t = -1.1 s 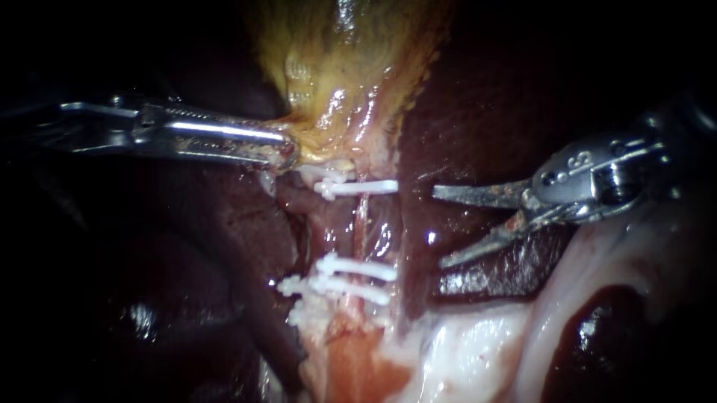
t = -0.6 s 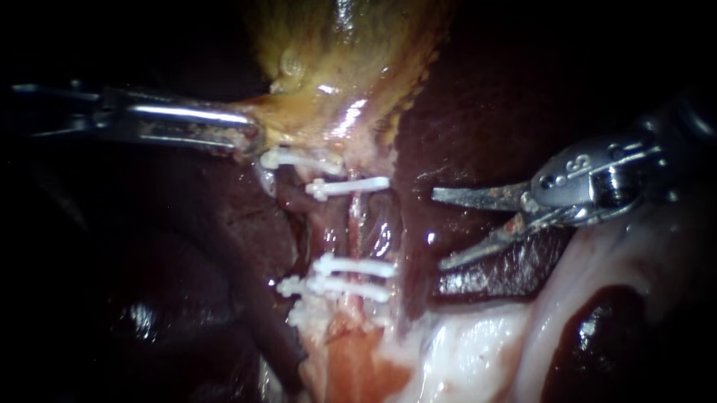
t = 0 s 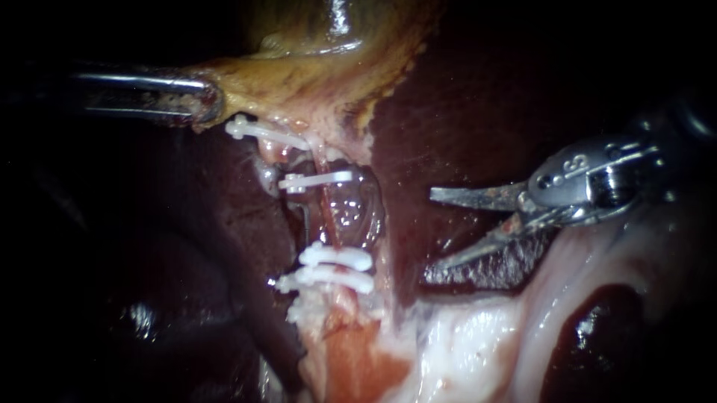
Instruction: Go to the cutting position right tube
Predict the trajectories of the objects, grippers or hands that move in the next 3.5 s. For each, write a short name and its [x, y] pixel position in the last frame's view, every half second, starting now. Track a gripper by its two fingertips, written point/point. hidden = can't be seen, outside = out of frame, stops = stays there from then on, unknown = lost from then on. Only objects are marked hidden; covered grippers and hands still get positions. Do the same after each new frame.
thin red tube with white clips: [330, 218] [330, 218] [330, 219] [329, 219] [328, 219] [320, 221] [304, 228] [310, 230]
right gripper: [430, 194]/[437, 266] [394, 199]/[398, 267] [352, 186]/[350, 248] [317, 189]/[311, 246] [284, 197]/[275, 250] [251, 208]/[244, 260] [225, 225]/[225, 278] [229, 244]/[230, 269]

